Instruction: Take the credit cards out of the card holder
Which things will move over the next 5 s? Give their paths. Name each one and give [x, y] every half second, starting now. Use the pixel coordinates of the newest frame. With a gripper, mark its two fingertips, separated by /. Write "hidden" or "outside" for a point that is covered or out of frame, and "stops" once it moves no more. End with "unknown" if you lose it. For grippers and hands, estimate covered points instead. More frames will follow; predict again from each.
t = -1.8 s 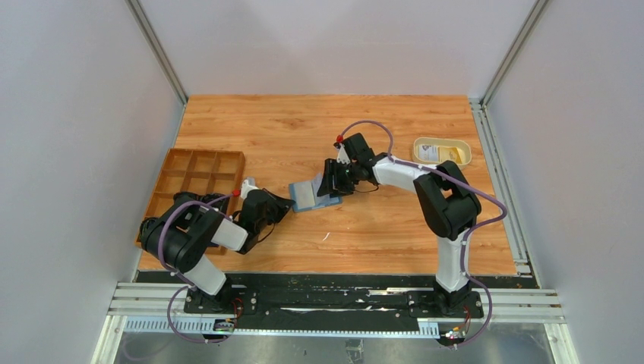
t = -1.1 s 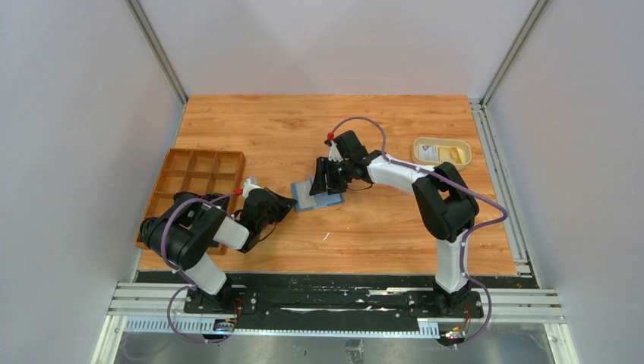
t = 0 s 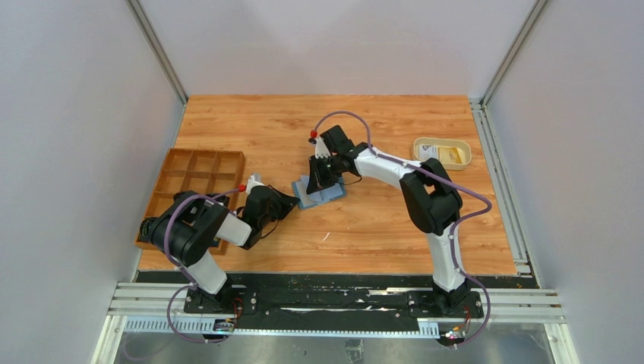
robot's right gripper: [308, 192]/[309, 191] [309, 192]/[309, 192] [315, 193]/[326, 190] [311, 191]/[327, 186] [302, 197]/[323, 185] [309, 194]/[331, 182] [304, 195]/[325, 183] [306, 194]/[328, 181] [309, 195]/[331, 179] [307, 193]/[325, 173] [307, 187]/[323, 166]

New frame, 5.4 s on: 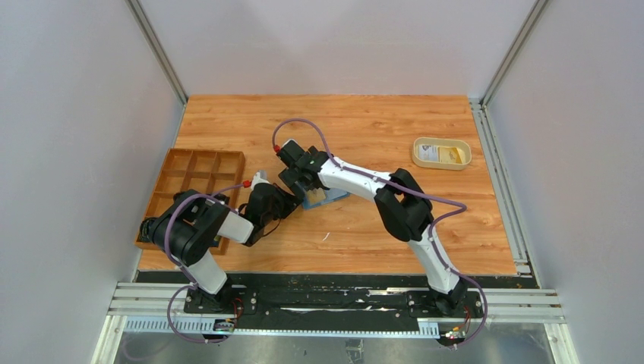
robot's right gripper: [301, 191]/[321, 174] [297, 195]/[318, 185] [303, 193]/[319, 190] [315, 199]/[319, 200] [317, 203]/[317, 203] [326, 198]/[326, 198] [324, 198]/[328, 200] [316, 193]/[323, 197] [309, 194]/[316, 198] [307, 193]/[313, 197] [321, 192]/[324, 194]

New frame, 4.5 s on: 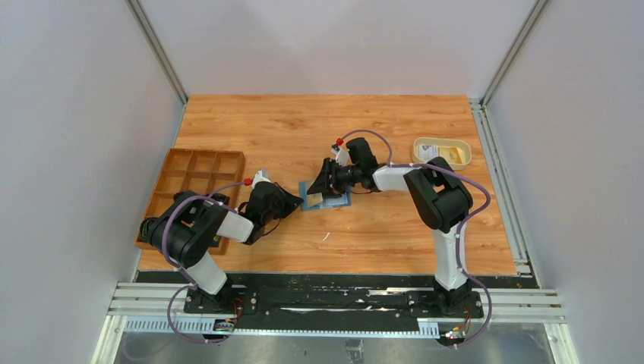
yellow credit card: [315, 194] [325, 191] [374, 168] [426, 144] [451, 146] [450, 151] [448, 152] stops
robot's right gripper: [307, 192]/[314, 196] [322, 193]/[324, 194] [368, 175]/[368, 175] [434, 143]/[434, 143] [450, 151]/[450, 151] [451, 155]/[451, 155] [449, 155]/[449, 155] [458, 137]/[467, 140] [330, 166]/[339, 165] [317, 183]/[326, 184] [322, 192]/[331, 193]

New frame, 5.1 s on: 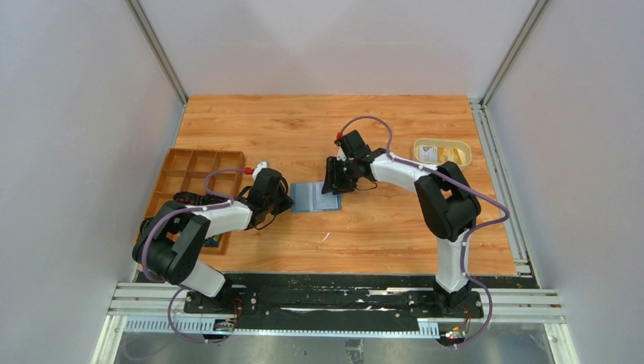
blue card holder: [316, 197] [317, 197] [322, 195] [333, 191] [331, 191] [331, 191] [337, 188] stops
robot's left gripper: [292, 201]/[292, 201] [293, 201]/[293, 201] [300, 198]/[300, 198] [311, 193]/[311, 193] [308, 194]/[308, 194] [309, 194]/[309, 194] [316, 192]/[316, 192] stops
robot's right gripper: [322, 192]/[331, 193] [324, 194]/[334, 195] [324, 194]/[333, 195] [313, 181]/[322, 181] [348, 179]/[357, 181] [343, 193]/[352, 195] [349, 188]/[360, 189] [345, 184]/[356, 185] [345, 186]/[355, 187] stops

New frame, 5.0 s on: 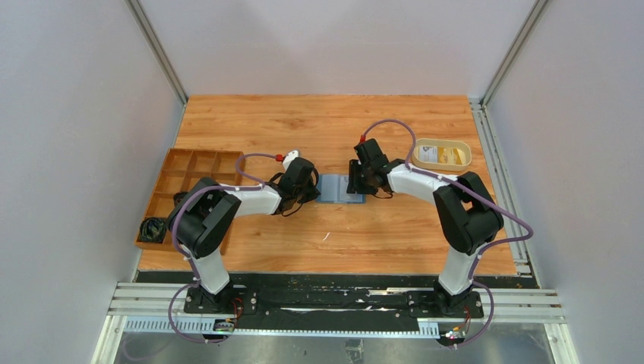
grey card with black stripe: [350, 188] [348, 188] [343, 185] [333, 188] stops
robot's right gripper: [347, 191]/[358, 191] [340, 193]/[350, 193] [337, 189]/[347, 189] [315, 180]/[324, 180] [330, 178]/[338, 179] [331, 188]/[338, 191] [328, 187]/[333, 189] [325, 187]/[329, 190] [336, 190]/[340, 193] [337, 191]/[341, 194] [329, 189]/[333, 193]

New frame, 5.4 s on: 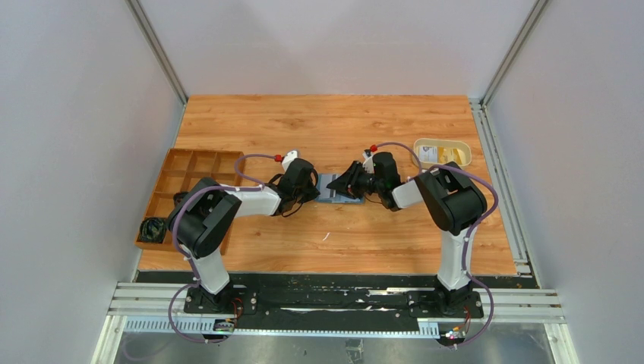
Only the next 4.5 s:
grey card with black stripe: [329, 187] [332, 187] [336, 187] [352, 184] [407, 152] [426, 149] [428, 151] stops
robot's right gripper: [327, 186]/[329, 189] [330, 187]/[332, 190] [337, 189]/[337, 189] [351, 187]/[351, 187] [405, 143]/[405, 143] [433, 152]/[433, 152] [432, 150]/[432, 150] [434, 148]/[437, 150] [438, 152]/[443, 156] [432, 149]/[438, 153]

